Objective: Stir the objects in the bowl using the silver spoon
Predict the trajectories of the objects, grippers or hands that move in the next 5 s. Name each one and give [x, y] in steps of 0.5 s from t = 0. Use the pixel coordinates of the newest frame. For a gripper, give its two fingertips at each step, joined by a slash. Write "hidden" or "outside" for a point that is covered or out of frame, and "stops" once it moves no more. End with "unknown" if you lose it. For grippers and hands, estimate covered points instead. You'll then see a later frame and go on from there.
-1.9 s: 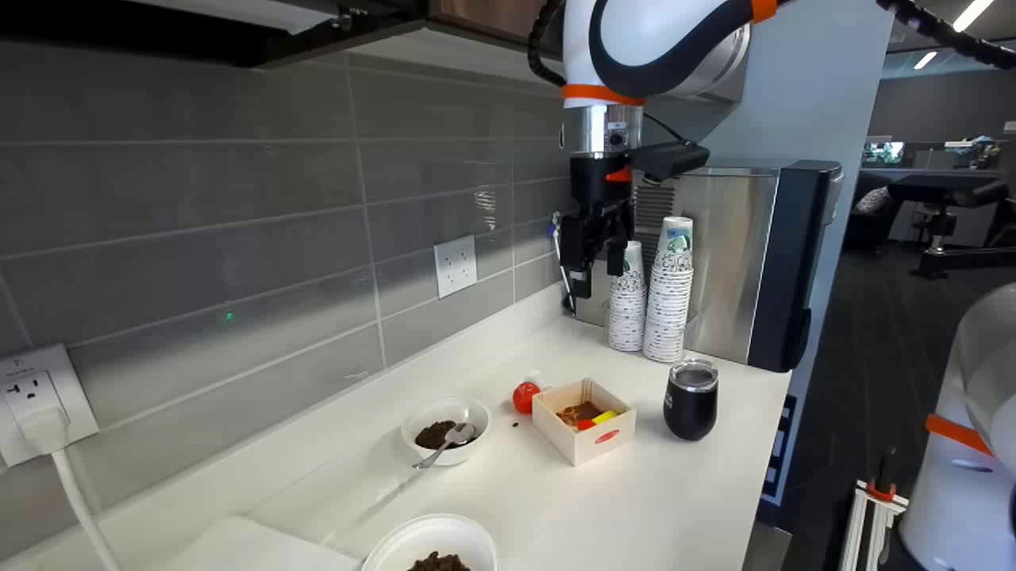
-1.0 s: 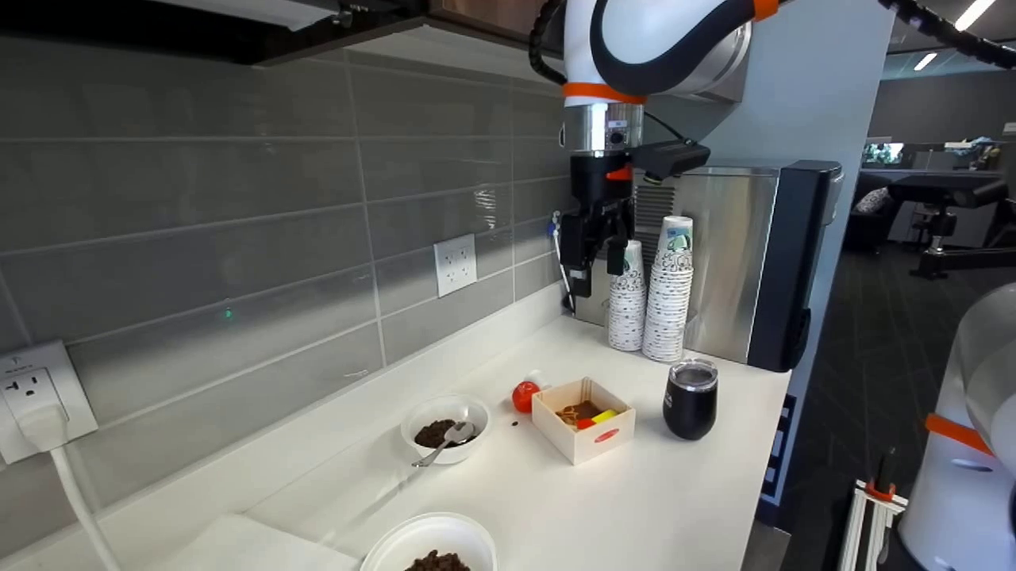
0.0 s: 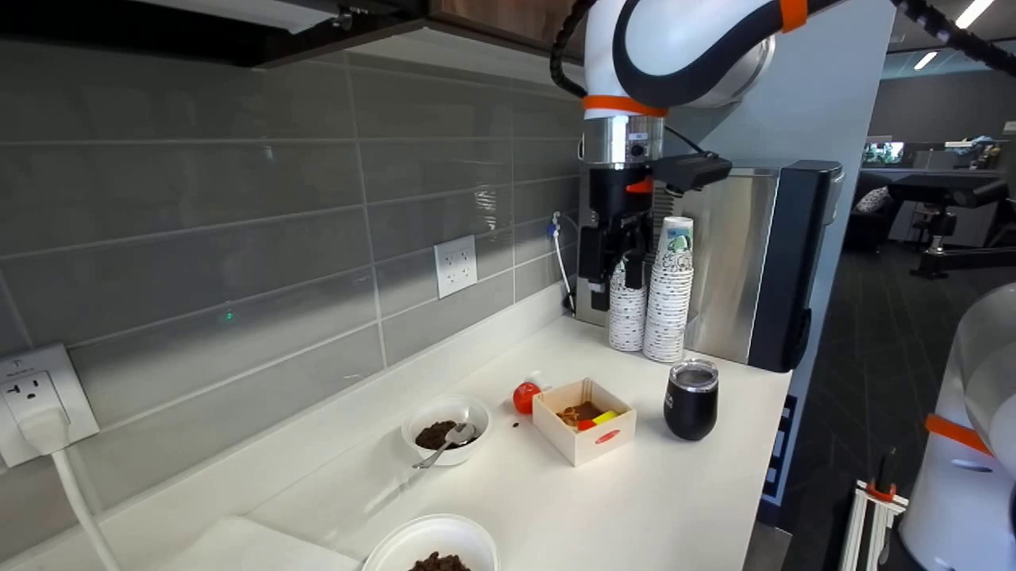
gripper: [632, 288]/[603, 309] [662, 330]/[624, 349] [615, 367]/[558, 379] [569, 412]/[506, 408] [526, 440]/[465, 417] [522, 438]/[462, 414] [492, 438]/[440, 401] [485, 453]/[433, 414] [479, 466]/[430, 428] [461, 485]/[415, 450] [437, 474]/[419, 459]

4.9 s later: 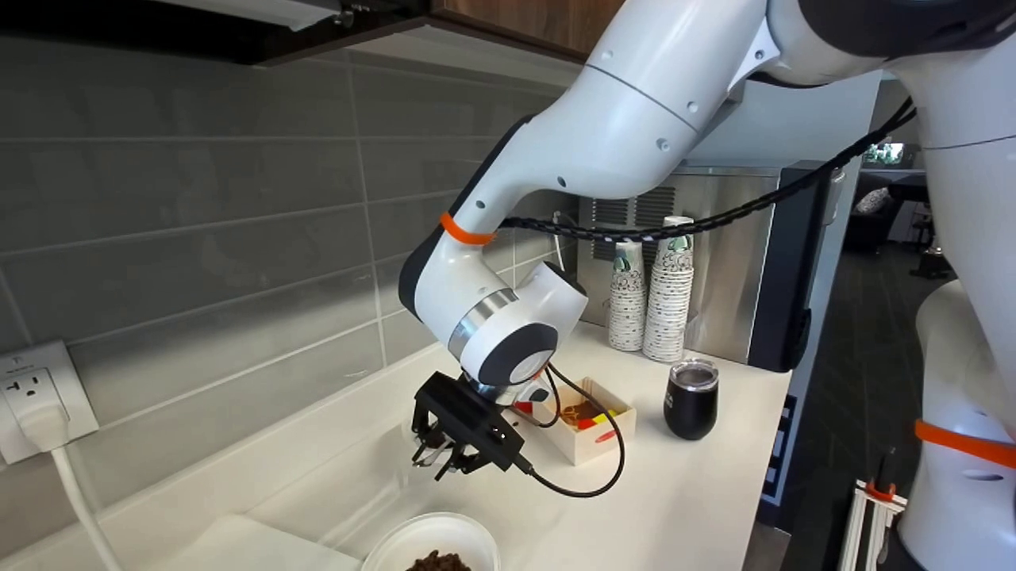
silver spoon: [446, 443] [442, 445] [436, 434] [434, 428] [440, 422] [440, 421] [438, 423] [441, 423] [452, 417] stops
small white bowl of dark pieces: [444, 430] [444, 430] [444, 430] [444, 430] [444, 430] [444, 429] [444, 428] [446, 427] [456, 422] stops
gripper: [440, 477]/[418, 459] [430, 463]/[428, 462] [424, 458]/[421, 457] [418, 441]/[416, 440] [425, 438]/[424, 436] [428, 430]/[427, 428] [418, 432]/[417, 429] [427, 434]/[426, 432] [441, 424]/[439, 422] [450, 420]/[449, 418] [428, 418]/[427, 416]

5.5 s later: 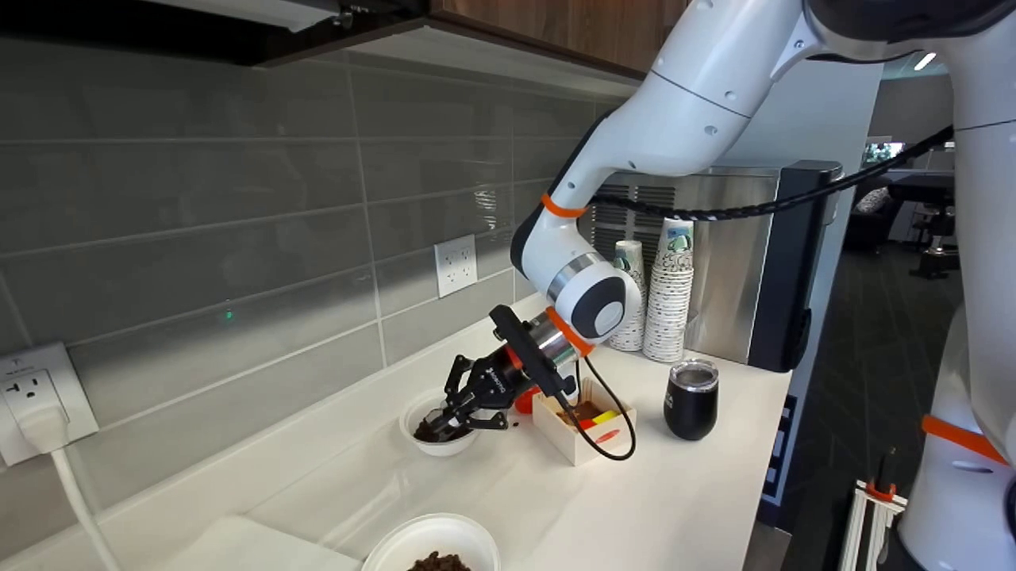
silver spoon: [444, 424] [451, 417] [458, 411] [462, 407] [456, 413] [457, 413] [464, 408] [473, 406] [465, 404] [456, 413] [463, 418]
small white bowl of dark pieces: [440, 425] [451, 422] [461, 418] [469, 416] [465, 418] [466, 420] [471, 419] stops
gripper: [434, 432]/[433, 430] [454, 422]/[453, 420] [461, 417]/[460, 415] [446, 412]/[445, 411] [437, 421]/[436, 419] [442, 422]/[440, 420] [449, 414]/[448, 412] [460, 414]/[459, 412] [450, 416]/[449, 414] [441, 431]/[440, 429] [456, 429]/[454, 427]

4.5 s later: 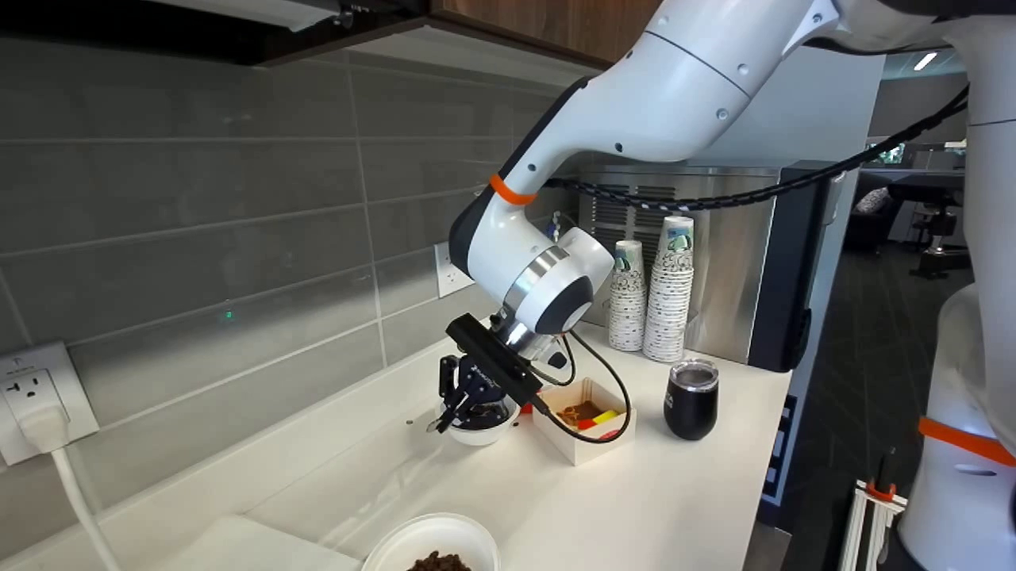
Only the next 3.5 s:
gripper: [442, 431]/[441, 429] [457, 430]/[455, 428] [460, 442]/[456, 438] [473, 447]/[444, 421] [481, 440]/[440, 404] [501, 438]/[454, 403] [541, 459]/[484, 434] [547, 448]/[487, 438]

